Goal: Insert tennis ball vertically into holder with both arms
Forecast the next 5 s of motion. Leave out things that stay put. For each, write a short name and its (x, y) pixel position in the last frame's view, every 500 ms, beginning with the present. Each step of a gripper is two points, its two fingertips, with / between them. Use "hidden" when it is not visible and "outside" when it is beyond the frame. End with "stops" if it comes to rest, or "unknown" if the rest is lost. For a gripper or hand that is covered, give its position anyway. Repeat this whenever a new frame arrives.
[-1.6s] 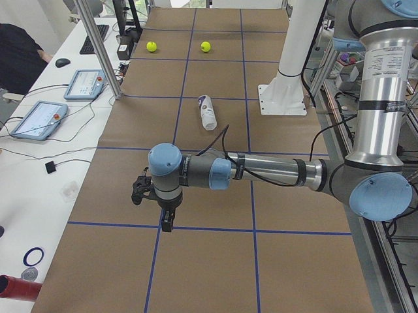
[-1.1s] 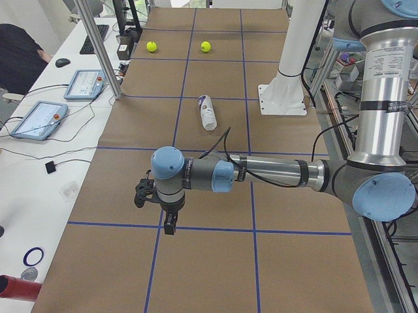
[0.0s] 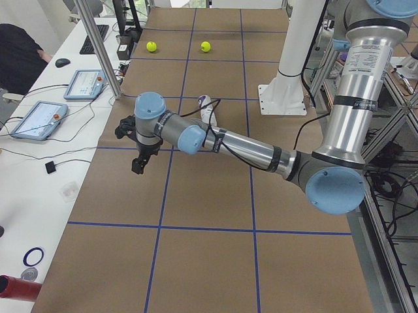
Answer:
clear tennis ball can: (207, 112) (207, 112) (207, 112) (207, 112) (207, 112) (207, 112) (207, 112) (207, 112) (207, 112) (206, 110) (205, 103)
robot's left gripper: (141, 174)/(155, 157) (150, 118)/(166, 108) (173, 88)/(188, 81) (189, 89)/(204, 85) (194, 91)/(208, 89) (194, 94)/(209, 93) (195, 97)/(210, 96) (196, 99)/(211, 98) (197, 101)/(211, 100) stops

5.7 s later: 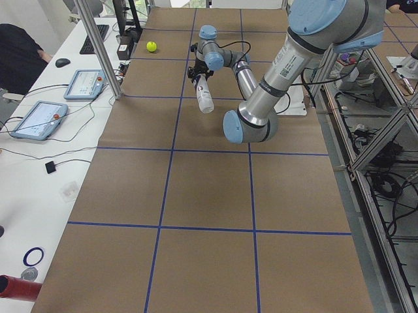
clear tennis ball can: (203, 94) (197, 85) (191, 76) (193, 79) (196, 81) (197, 84) (197, 87) stops
robot's left gripper: (193, 83)/(205, 82) (184, 60)/(195, 57) (179, 57)/(191, 51) (182, 69)/(193, 61) (189, 70)/(200, 64) (189, 74)/(200, 67) (189, 75)/(200, 69) (190, 76)/(200, 70) (189, 76)/(202, 69) (189, 65)/(202, 58) (184, 63)/(198, 56)

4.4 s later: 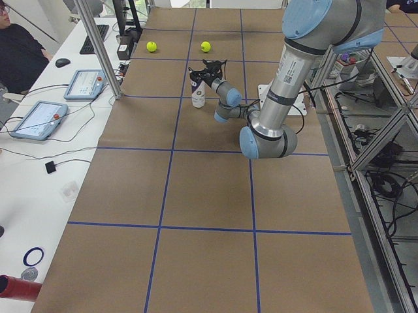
robot's left gripper: (189, 67)/(203, 60) (185, 61)/(198, 54) (185, 86)/(198, 77) (196, 110)/(208, 99) (197, 113)/(209, 103) stops
robot's right gripper: (209, 4)/(208, 0) (208, 3)/outside (207, 4)/outside (206, 7)/(205, 3) (202, 25)/(203, 20) (202, 42)/(203, 37) (202, 48)/(202, 42) (203, 49)/(203, 43) (205, 51)/(205, 44) (205, 51)/(205, 45) (202, 43)/(202, 39)

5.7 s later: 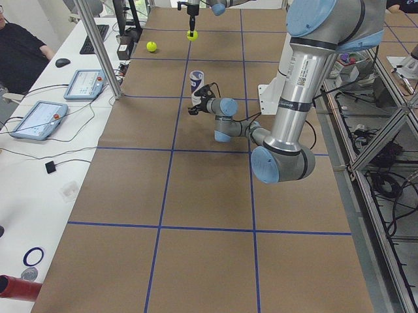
yellow tennis ball: (192, 35) (191, 37) (190, 40) (190, 40) (190, 40) (191, 40) (192, 40) (193, 40) (195, 44) (198, 50) (199, 56)
robot's left gripper: (189, 109)/(201, 100) (196, 107)/(207, 99) (196, 100)/(207, 92) (194, 99)/(205, 91) (194, 100)/(204, 92) (193, 98)/(203, 91) (192, 97)/(202, 89) (191, 96)/(200, 89) stops
robot's right gripper: (192, 38)/(192, 35) (190, 39)/(190, 37) (189, 42)/(190, 39) (190, 42)/(190, 40) (190, 42)/(190, 40) (190, 42)/(190, 40) (190, 42)/(190, 40) (190, 41)/(190, 39) (195, 46)/(195, 45) (200, 55)/(200, 54) (196, 58)/(196, 57)

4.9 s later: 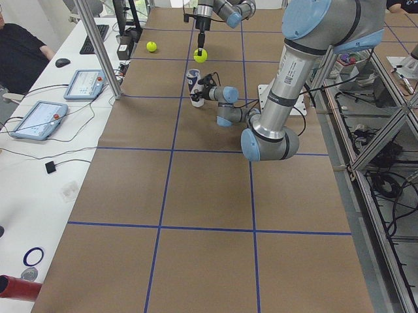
yellow tennis ball: (201, 55) (195, 59) (191, 62) (191, 64) (192, 66) (194, 81) (196, 93) (197, 97) (197, 100) stops
robot's right gripper: (198, 57)/(198, 57) (191, 61)/(192, 60) (188, 64)/(189, 62) (189, 68)/(190, 66) (190, 69)/(191, 67) (191, 67)/(191, 65) (190, 66)/(191, 64) (189, 64)/(189, 62) (185, 61)/(186, 59) (178, 54)/(179, 51) (167, 47)/(167, 42)

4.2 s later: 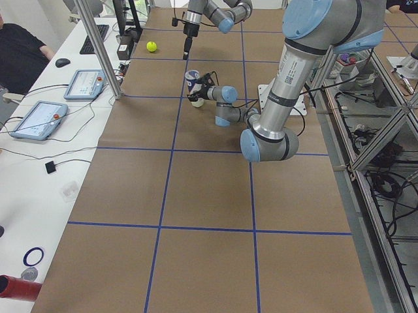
yellow tennis ball: (152, 46) (152, 46) (152, 46) (152, 46) (152, 46) (152, 46) (152, 46) (152, 46) (150, 45) (146, 39) (142, 33)
robot's right gripper: (183, 60)/(184, 57) (175, 52)/(176, 48) (163, 45)/(164, 39) (157, 43)/(157, 36) (156, 44)/(155, 35) (154, 45)/(151, 36) (154, 49)/(151, 40) (155, 51)/(152, 41) (154, 50)/(152, 43) (147, 44)/(145, 38) (143, 35)/(143, 30)

